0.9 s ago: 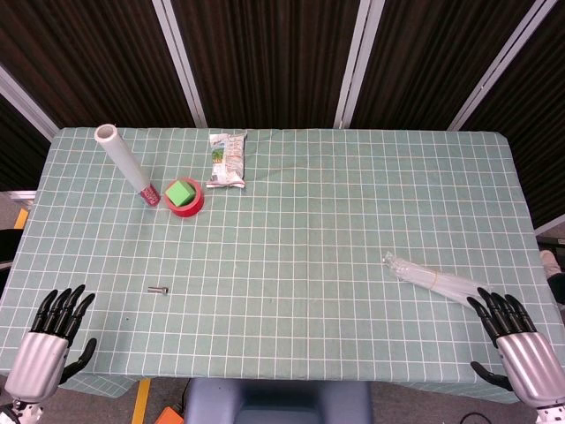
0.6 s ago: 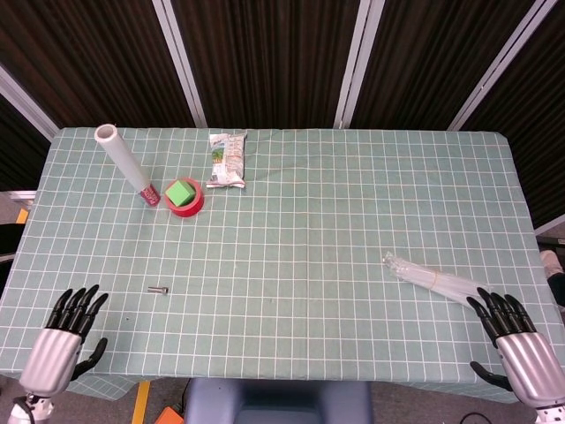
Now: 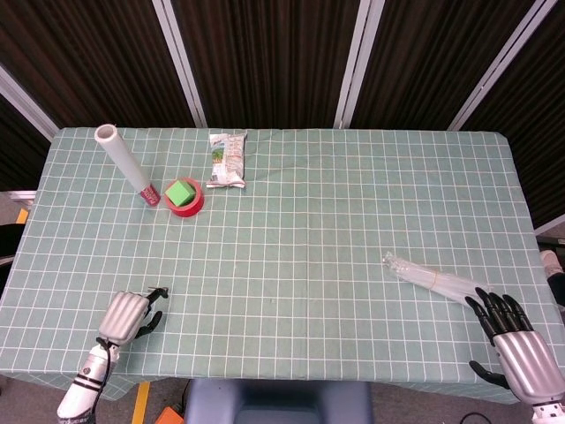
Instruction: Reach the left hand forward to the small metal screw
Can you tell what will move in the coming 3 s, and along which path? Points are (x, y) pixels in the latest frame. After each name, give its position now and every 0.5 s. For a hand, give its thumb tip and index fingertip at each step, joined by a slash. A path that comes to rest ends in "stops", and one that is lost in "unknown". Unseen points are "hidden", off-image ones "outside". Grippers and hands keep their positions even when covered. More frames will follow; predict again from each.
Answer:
left robot hand: (161, 313)/(166, 296) (154, 298)/(158, 286) (150, 293)/(153, 285) (150, 293)/(152, 285) (151, 291)/(153, 284) (158, 292)/(159, 285) (164, 295)/(166, 287)

